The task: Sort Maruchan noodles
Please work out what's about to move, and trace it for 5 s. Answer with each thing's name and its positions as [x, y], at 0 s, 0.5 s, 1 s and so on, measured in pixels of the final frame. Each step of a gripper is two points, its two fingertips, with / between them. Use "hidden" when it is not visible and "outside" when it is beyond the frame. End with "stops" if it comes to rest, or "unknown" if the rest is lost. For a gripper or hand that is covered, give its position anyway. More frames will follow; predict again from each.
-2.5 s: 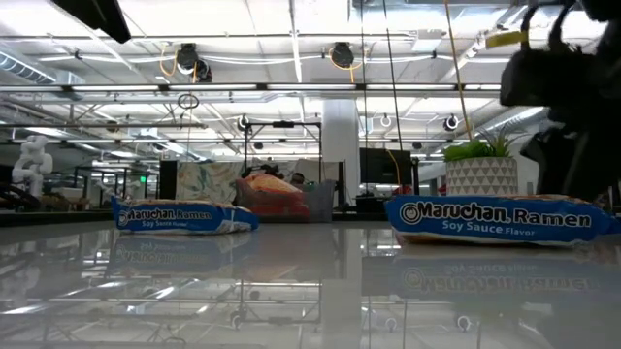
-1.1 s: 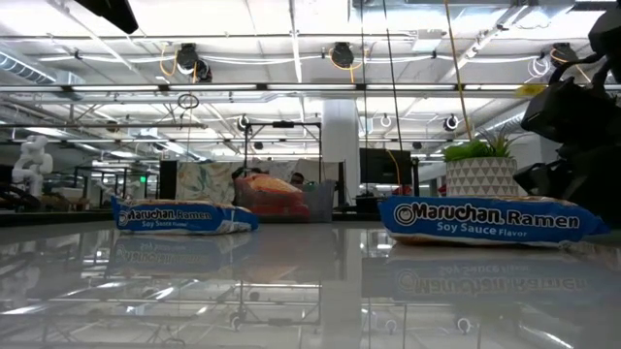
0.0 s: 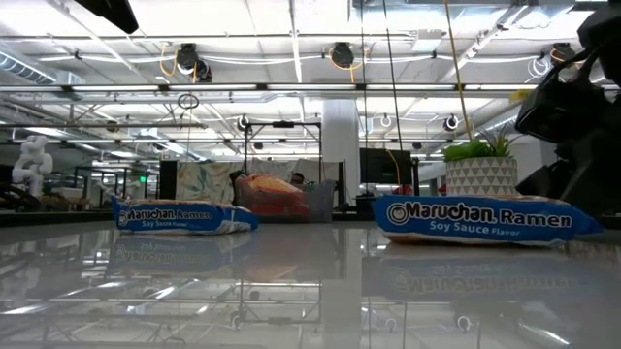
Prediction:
blue Maruchan soy sauce ramen packet: [486, 221] [485, 221] [481, 221] [462, 209] [439, 163] [416, 97] [423, 17] [441, 6] [441, 8] [433, 12] [433, 10]
robot's left gripper: [137, 31]/[109, 14] [139, 30]/[112, 13] [159, 30]/[139, 14] [160, 31]/[140, 14] [184, 39]/[172, 28] [233, 21]/outside outside outside [382, 18]/outside [395, 23]/outside [403, 11]/outside
robot's right gripper: [561, 216]/[543, 224] [536, 218]/[510, 223] [533, 227]/[503, 227] [519, 218]/[513, 218] [478, 120]/[478, 120] [437, 31]/[437, 31] outside outside outside outside outside

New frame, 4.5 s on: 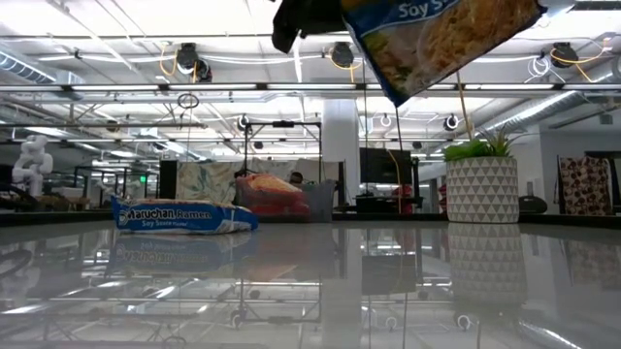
blue Maruchan soy sauce ramen packet: [433, 12] [433, 10] [395, 45] [402, 71] [405, 70] [405, 70] [404, 70] [404, 70] [481, 45] [559, 20] hidden
robot's left gripper: [395, 23]/outside [403, 11]/outside [400, 18]/outside [400, 21]/[413, 1] [402, 18]/outside [406, 10]/outside [405, 13]/outside [403, 12]/outside outside [259, 13]/outside [254, 21]/outside
robot's right gripper: outside outside outside outside outside [457, 8]/[435, 43] [442, 43]/[427, 65] [445, 43]/[432, 57] [505, 26]/[486, 49] outside outside

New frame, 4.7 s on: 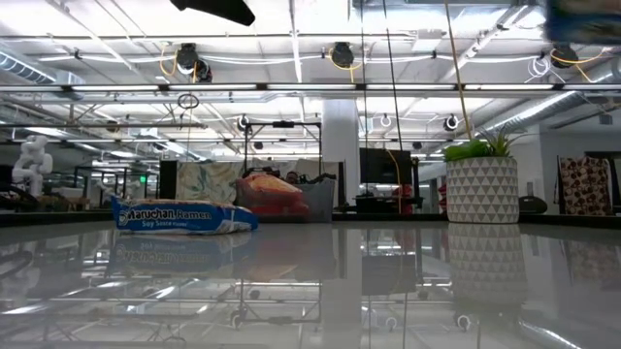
robot's left gripper: [254, 21]/outside [254, 21]/outside [255, 21]/outside [256, 21]/outside [255, 21]/outside [255, 21]/outside [259, 30]/outside [278, 54]/[282, 18] [286, 45]/[291, 5] stops

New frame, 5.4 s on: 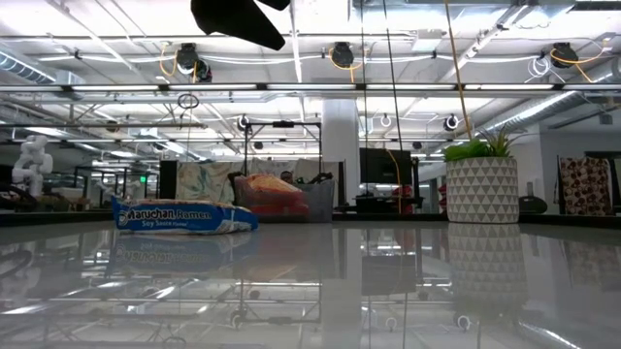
blue Maruchan soy sauce ramen packet: [183, 216] [183, 216] [183, 216] [183, 216] [184, 216] [187, 217] [189, 217] [193, 217] [195, 217] [199, 217] [209, 215]
robot's left gripper: [284, 46]/[288, 7] [283, 47]/[287, 8] [255, 83]/[252, 66] [156, 124]/[159, 130] [118, 150]/[128, 163] [101, 202]/[109, 219] [139, 210]/[147, 220] [131, 219]/[132, 218] [145, 215]/[150, 218] [149, 216]/[150, 217] [163, 213]/[163, 214]

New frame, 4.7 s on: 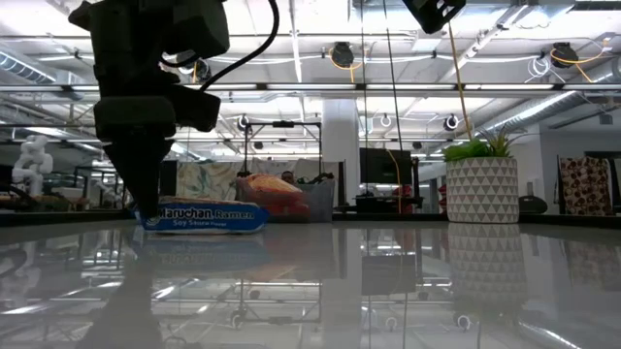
blue Maruchan soy sauce ramen packet: [202, 216] [214, 214] [256, 191] [216, 157] [258, 98] [261, 68] [262, 62] [263, 62] [265, 64] [272, 69] [279, 74]
robot's left gripper: [153, 216]/[153, 217] [166, 212]/[166, 212] [199, 175]/[199, 175] [211, 111]/[211, 111] [235, 74]/[235, 74] [246, 38]/[246, 38] stops
robot's right gripper: outside outside outside/[385, 13] outside outside/[354, 22] outside/[344, 21] [328, 2]/[334, 31] outside/[335, 37] [277, 9]/[300, 50] [279, 30]/[299, 53] [286, 37]/[295, 47]

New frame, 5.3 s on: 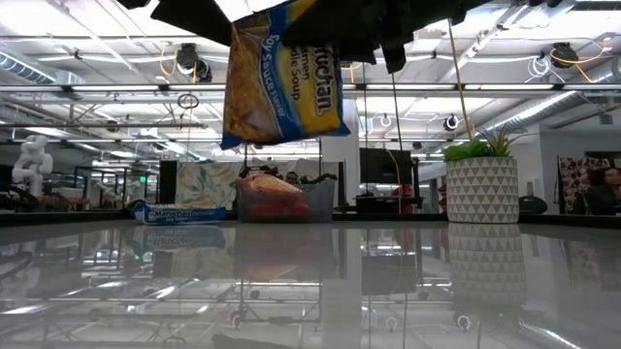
blue Maruchan soy sauce ramen packet: [283, 78] [311, 64] [336, 62] [382, 58] [475, 29] hidden hidden hidden hidden hidden hidden
robot's left gripper: [244, 40]/[246, 43] [233, 37]/[233, 39] outside outside outside outside outside outside outside stops
robot's right gripper: [287, 40]/[295, 49] [308, 19]/[315, 28] [336, 9]/[340, 19] [351, 31]/[352, 39] outside outside outside outside outside outside outside

